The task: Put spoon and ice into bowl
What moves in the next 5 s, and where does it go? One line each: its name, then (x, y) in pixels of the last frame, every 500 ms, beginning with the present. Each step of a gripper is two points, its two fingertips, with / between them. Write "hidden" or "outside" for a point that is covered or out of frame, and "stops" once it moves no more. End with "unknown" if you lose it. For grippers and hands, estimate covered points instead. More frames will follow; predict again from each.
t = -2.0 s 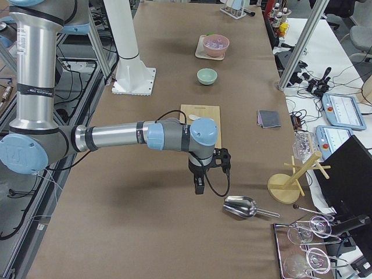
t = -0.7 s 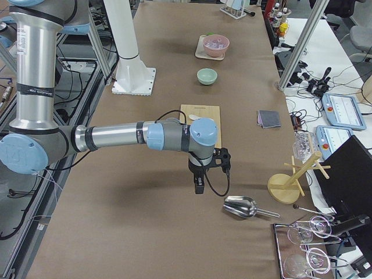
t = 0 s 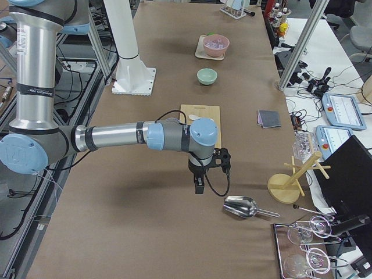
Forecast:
robot's left gripper: outside outside outside outside outside/(213, 0) outside/(221, 4) (225, 11)/(222, 15) (223, 29)/(221, 34) (221, 38)/(220, 43) (221, 41)/(220, 46) (219, 44)/(218, 48)
robot's right gripper: (196, 171)/(198, 191) (196, 171)/(198, 191) (196, 171)/(198, 191) (196, 170)/(198, 190) (197, 169)/(199, 189) (201, 165)/(205, 184) (205, 155)/(210, 173) (204, 147)/(209, 166) (206, 136)/(210, 154) (208, 124)/(210, 141) (209, 118)/(211, 134)

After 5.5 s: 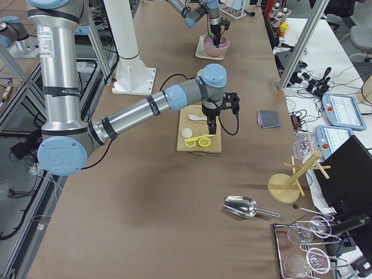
white spoon: (200, 119) (200, 119) (200, 119) (200, 119) (200, 119) (200, 119) (200, 119) (200, 118) (200, 118) (201, 115) (205, 106)
clear ice cube: (217, 47) (220, 43) (223, 40) (222, 44) (217, 57) (211, 64) (210, 66) (210, 67) hidden hidden hidden
robot's left gripper: (218, 46)/(217, 50) (219, 46)/(218, 47) (222, 38)/(222, 39) (223, 42)/(224, 42) (216, 57)/(216, 57) (210, 64)/(211, 65) (209, 66)/(209, 67) (209, 67)/(209, 68) (208, 68)/(208, 69) (207, 69)/(208, 70) (208, 63)/(209, 66)
robot's right gripper: (209, 116)/(211, 133) (209, 115)/(211, 132) (209, 114)/(210, 130) (206, 104)/(206, 119) (205, 100)/(205, 112) (206, 107)/(205, 118) (205, 113)/(204, 122) (203, 115)/(203, 124) (203, 119)/(203, 121) (204, 115)/(204, 118) (208, 106)/(208, 108)

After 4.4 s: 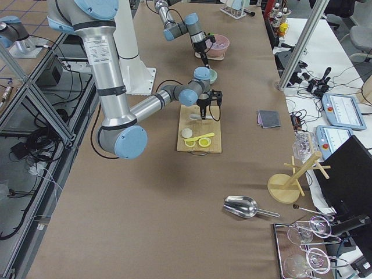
white spoon: (201, 117) (205, 108) (206, 96) (208, 83) (209, 71) (209, 71) (210, 73) stops
robot's left gripper: (207, 69)/(208, 70) (207, 65)/(208, 68) (217, 49)/(217, 53) (227, 30)/(226, 34) (231, 13)/(228, 19) (230, 5)/(227, 11) (230, 4)/(227, 10) (230, 3)/(227, 9) (229, 3)/(226, 9) (229, 2)/(226, 8) (225, 3)/(223, 9)
robot's right gripper: (203, 117)/(203, 119) (207, 108)/(207, 111) (211, 93)/(211, 95) (211, 78)/(211, 80) (212, 71)/(212, 73) (212, 69)/(212, 71) (211, 70)/(210, 72) (210, 72)/(210, 74) (211, 63)/(210, 72) (214, 66)/(214, 77) (213, 91)/(218, 102)

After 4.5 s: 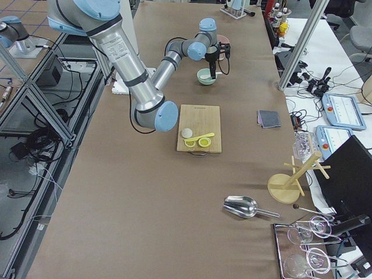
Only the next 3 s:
robot's left gripper: (229, 2)/(226, 8) (225, 3)/(223, 9) (219, 3)/(218, 9) outside/(213, 3) outside/(207, 3) outside/(206, 1) outside
robot's right gripper: (214, 68)/(214, 78) (213, 93)/(218, 104) (212, 125)/(221, 138) (211, 160)/(219, 176) (209, 172)/(214, 191) (201, 180)/(205, 200) (199, 180)/(202, 200)

